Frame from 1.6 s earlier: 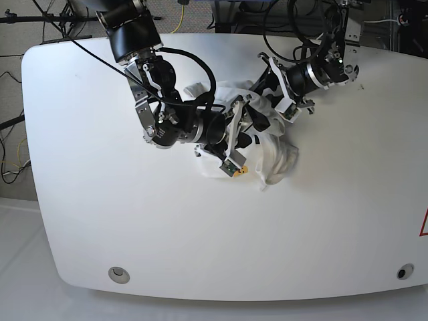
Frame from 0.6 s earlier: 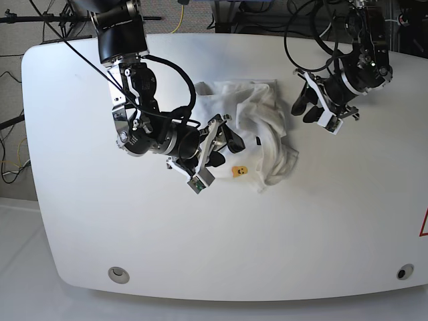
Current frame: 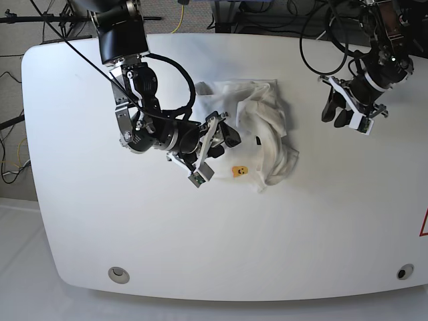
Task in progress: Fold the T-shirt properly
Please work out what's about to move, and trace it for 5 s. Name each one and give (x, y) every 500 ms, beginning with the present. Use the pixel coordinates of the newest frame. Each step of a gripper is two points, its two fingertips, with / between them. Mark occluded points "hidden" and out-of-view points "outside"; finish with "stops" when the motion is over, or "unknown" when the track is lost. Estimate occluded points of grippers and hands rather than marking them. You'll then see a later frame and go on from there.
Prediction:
white T-shirt with orange patch: (245, 130) (245, 130) (245, 130) (246, 130) (246, 130) (247, 129) (249, 128) (249, 128) (249, 128) (249, 128) (257, 125)
robot's left gripper: (339, 125)/(329, 120) (354, 125)/(344, 121) (354, 124)/(343, 120) (365, 121)/(355, 118) (365, 121)/(355, 118) (371, 121)/(361, 118) stops
robot's right gripper: (235, 143)/(223, 150) (227, 135)/(227, 135) (234, 117)/(234, 117) (239, 111)/(239, 112) (269, 113)/(269, 113) (291, 96)/(290, 96) (303, 113)/(303, 113) (270, 164)/(270, 164) (266, 157)/(265, 157) (263, 158)/(263, 159) (284, 153)/(284, 153)

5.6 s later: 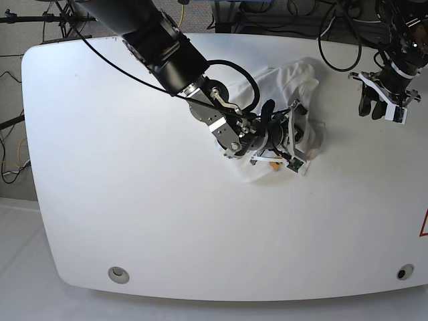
white T-shirt with orange patch: (267, 121) (272, 116) stops
robot's left gripper: (373, 119)/(363, 116) (373, 119)/(363, 116) (373, 119)/(363, 116) (373, 119)/(363, 116) (373, 119)/(363, 116) (373, 119)/(363, 116) (373, 119)/(363, 116) (373, 119)/(363, 116) (373, 119)/(363, 116) (374, 126)/(364, 123) (364, 137)/(364, 137)
robot's right gripper: (299, 135)/(298, 136) (311, 128)/(311, 128) (328, 117)/(328, 117) (328, 89)/(328, 89) (330, 148)/(330, 148) (321, 143)/(321, 143) (320, 138)/(320, 138) (323, 108)/(323, 109) (329, 96)/(329, 97) (336, 135)/(335, 135) (312, 181)/(312, 181)

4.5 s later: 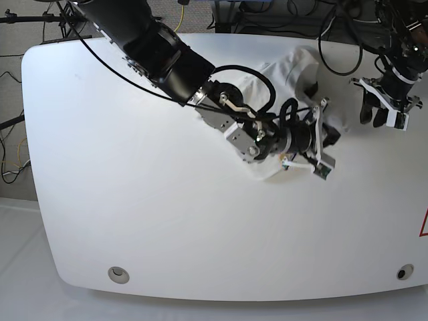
white T-shirt with orange patch: (274, 115) (274, 115) (275, 115) (276, 115) (275, 115) (274, 122) (275, 133) (270, 142) (260, 145) (253, 143) (249, 140)
robot's left gripper: (374, 126)/(364, 123) (364, 137)/(364, 137) (340, 130)/(340, 130) (294, 109)/(294, 108) (289, 94)/(288, 94) (288, 101)/(288, 101) (302, 124)/(302, 124) (301, 149)/(301, 149) (283, 163)/(283, 163) (273, 172)/(273, 172) (265, 179)/(265, 179)
robot's right gripper: (336, 135)/(335, 135) (312, 181)/(312, 181) (283, 197)/(283, 198) (267, 195)/(267, 195) (262, 181)/(262, 181) (247, 174)/(246, 174) (236, 164)/(236, 165) (227, 156)/(226, 156) (219, 139)/(219, 139) (221, 123)/(221, 123) (222, 113)/(221, 113)

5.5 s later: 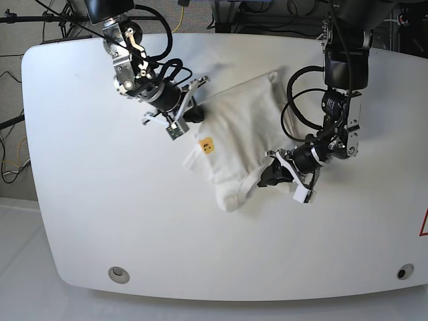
white T-shirt with orange patch: (243, 140) (239, 141) (239, 141) (240, 141) (242, 147) (243, 165) (243, 177) stops
robot's left gripper: (266, 186)/(266, 186) (272, 204)/(272, 204) (306, 196)/(306, 196) (354, 161)/(354, 161) (394, 135)/(394, 135) (408, 121)/(408, 121) (407, 115)/(407, 115) (414, 113)/(414, 113) outside outside (416, 8)/(416, 8)
robot's right gripper: (195, 122)/(195, 122) (186, 129)/(185, 129) (188, 98)/(188, 98) (216, 88)/(215, 88) (244, 91)/(244, 91) (257, 115)/(256, 115) (264, 130)/(263, 130) (255, 141)/(255, 141) (174, 147)/(174, 147) (84, 102)/(84, 102) (37, 52)/(37, 52)

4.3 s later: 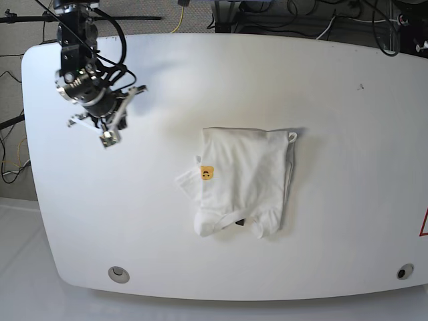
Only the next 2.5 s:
robot's left gripper: outside (427, 26)/(427, 26) outside outside outside outside
robot's right gripper: (119, 125)/(118, 125) (53, 77)/(53, 77) (33, 19)/(33, 19) outside outside outside

